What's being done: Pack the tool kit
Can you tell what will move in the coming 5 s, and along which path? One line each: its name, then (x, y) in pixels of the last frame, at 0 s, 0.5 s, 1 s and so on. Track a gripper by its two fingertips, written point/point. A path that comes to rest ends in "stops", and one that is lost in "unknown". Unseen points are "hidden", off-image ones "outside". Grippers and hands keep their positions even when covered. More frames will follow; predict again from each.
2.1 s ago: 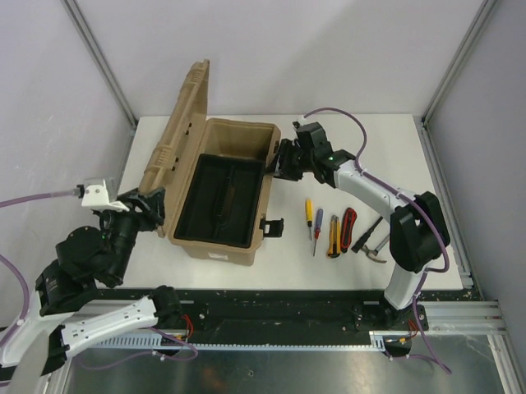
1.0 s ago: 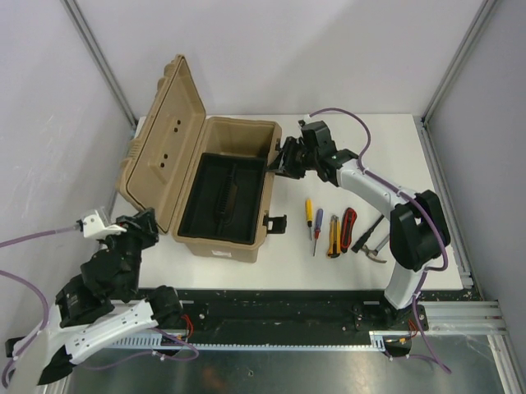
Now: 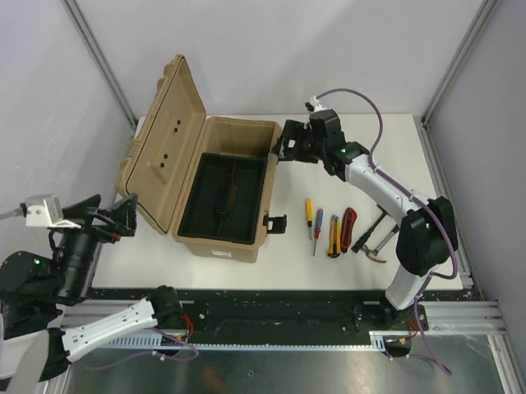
black tool tray: (224, 198) (224, 198) (224, 198) (223, 195) (222, 190) (227, 164) (322, 118) (335, 156) (332, 160) stops
robot's left gripper: (100, 194)/(134, 193) (101, 163)/(140, 172) (152, 167)/(188, 185) (145, 181)/(179, 198) (145, 183)/(178, 201) (151, 184)/(183, 205) (171, 175)/(203, 197) (199, 164)/(231, 187) (193, 156)/(227, 179) (187, 152)/(223, 176) (183, 153)/(219, 177)
robot's right gripper: (273, 151)/(294, 154) (219, 171)/(242, 165) (216, 189)/(233, 187) (222, 194)/(228, 194) (218, 188)/(226, 188) (221, 161)/(229, 161) (319, 112)/(326, 115) (333, 152)/(339, 154) (327, 159)/(333, 160) (328, 140)/(350, 146) (368, 175)/(383, 188)

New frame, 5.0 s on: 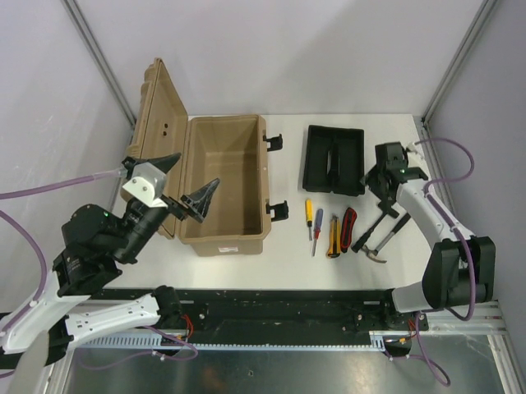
small black mallet: (376, 225) (376, 225) (374, 224) (352, 211) (301, 179) (251, 146) (229, 143) (232, 164) (236, 185) stops
robot's left gripper: (183, 154)/(219, 178) (184, 157)/(219, 180) (182, 156)/(218, 180) (181, 156)/(217, 179) (177, 153)/(214, 175) (159, 150)/(198, 169) (130, 140)/(172, 163) (131, 139)/(174, 163) (132, 139)/(175, 163) (135, 139)/(177, 164) (162, 136)/(202, 162)
robot's right gripper: (368, 184)/(383, 197) (366, 210)/(378, 223) (365, 222)/(374, 232) (368, 226)/(370, 228) (372, 192)/(373, 194) (271, 130)/(274, 131) (224, 161)/(226, 161) (232, 182)/(233, 181) (227, 185)/(241, 183) (245, 133)/(267, 134) (361, 179)/(385, 196)

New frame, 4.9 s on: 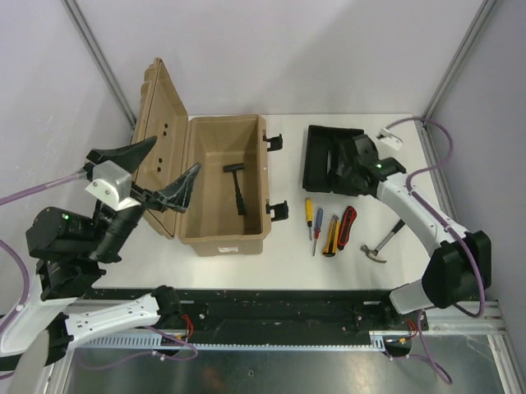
steel claw hammer: (390, 236) (390, 236) (390, 236) (387, 232) (385, 197) (356, 155) (263, 134) (221, 179) (222, 204) stops
robot's left gripper: (160, 136)/(200, 162) (159, 137)/(199, 163) (151, 139)/(191, 164) (151, 138)/(191, 164) (154, 137)/(194, 163) (155, 136)/(195, 162) (154, 136)/(194, 162) (152, 136)/(193, 161) (141, 137)/(183, 163) stops
robot's right gripper: (352, 172)/(377, 188) (393, 220)/(410, 241) (396, 221)/(409, 235) (401, 222)/(401, 223) (404, 180)/(405, 181) (376, 120)/(378, 121) (264, 113)/(265, 113) (216, 160)/(217, 160) (218, 182)/(223, 182) (212, 167)/(231, 165) (300, 110)/(322, 116)

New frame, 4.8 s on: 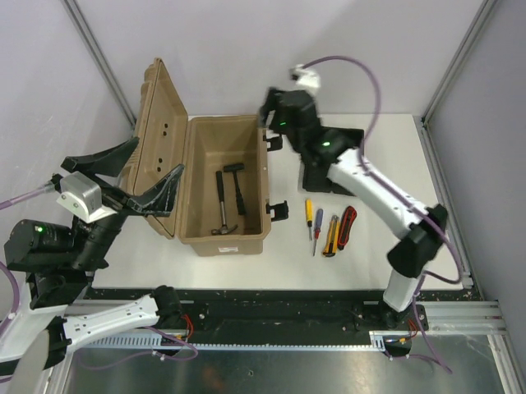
black tool tray: (334, 160) (334, 160) (335, 160) (336, 160) (334, 158) (339, 125) (298, 111) (243, 155) (227, 168) (223, 180) (222, 186)
robot's left gripper: (141, 137)/(183, 163) (148, 136)/(190, 162) (147, 136)/(189, 161) (145, 135)/(187, 160) (145, 135)/(187, 160) (133, 137)/(176, 162) (133, 137)/(175, 162) (119, 141)/(161, 166) (117, 143)/(159, 167) (118, 146)/(159, 170) (114, 148)/(155, 172)
robot's right gripper: (260, 112)/(281, 115) (319, 135)/(342, 138) (330, 151)/(345, 153) (333, 156)/(342, 157) (331, 160)/(337, 161) (336, 131)/(343, 132) (295, 110)/(303, 112) (236, 158)/(244, 159) (223, 166)/(231, 168) (219, 187)/(227, 188) (220, 187)/(227, 188)

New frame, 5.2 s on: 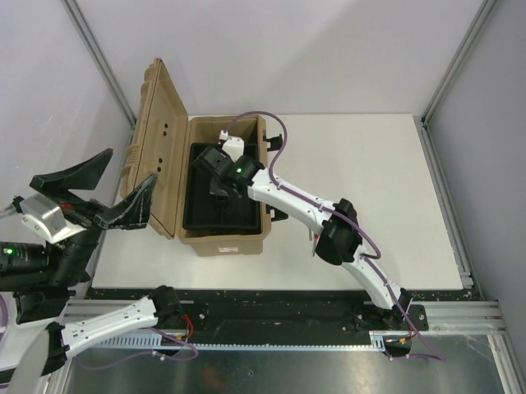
black tool tray: (222, 186) (223, 188) (223, 189) (223, 189) (223, 189) (223, 189) (223, 190) (225, 196) stops
robot's right gripper: (220, 187)/(228, 188) (221, 189)/(229, 190) (218, 191)/(230, 192) (213, 185)/(232, 185) (220, 179)/(240, 176) (216, 184)/(240, 177) (218, 185)/(235, 179) (220, 192)/(235, 187) (222, 194)/(237, 190) (217, 190)/(244, 183) (289, 149)/(315, 154)

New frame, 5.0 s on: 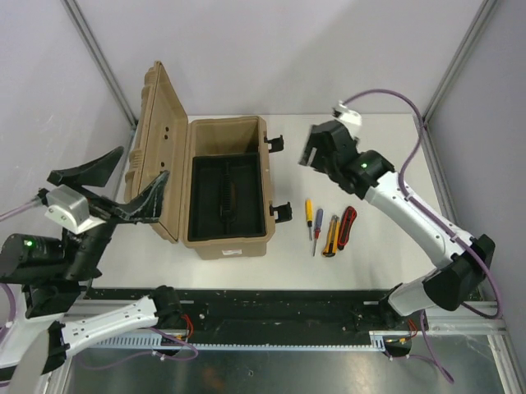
red and black utility knife: (346, 227) (346, 227) (346, 227) (346, 227) (342, 216) (310, 160) (248, 174) (246, 189) (245, 195) stops
robot's left gripper: (125, 147)/(167, 169) (191, 144)/(228, 168) (205, 150)/(240, 175) (204, 149)/(238, 173) (198, 148)/(233, 172) (175, 142)/(213, 166) (166, 144)/(204, 168) (161, 145)/(199, 168) (159, 145)/(198, 167) (159, 144)/(198, 166) (165, 142)/(204, 164)
robot's right gripper: (305, 155)/(328, 161) (349, 229)/(368, 236) (343, 224)/(360, 232) (342, 224)/(355, 230) (344, 222)/(353, 224) (316, 158)/(325, 161) (236, 172)/(246, 171) (241, 190)/(250, 189) (234, 186)/(253, 185) (281, 176)/(301, 179) (313, 217)/(336, 219)

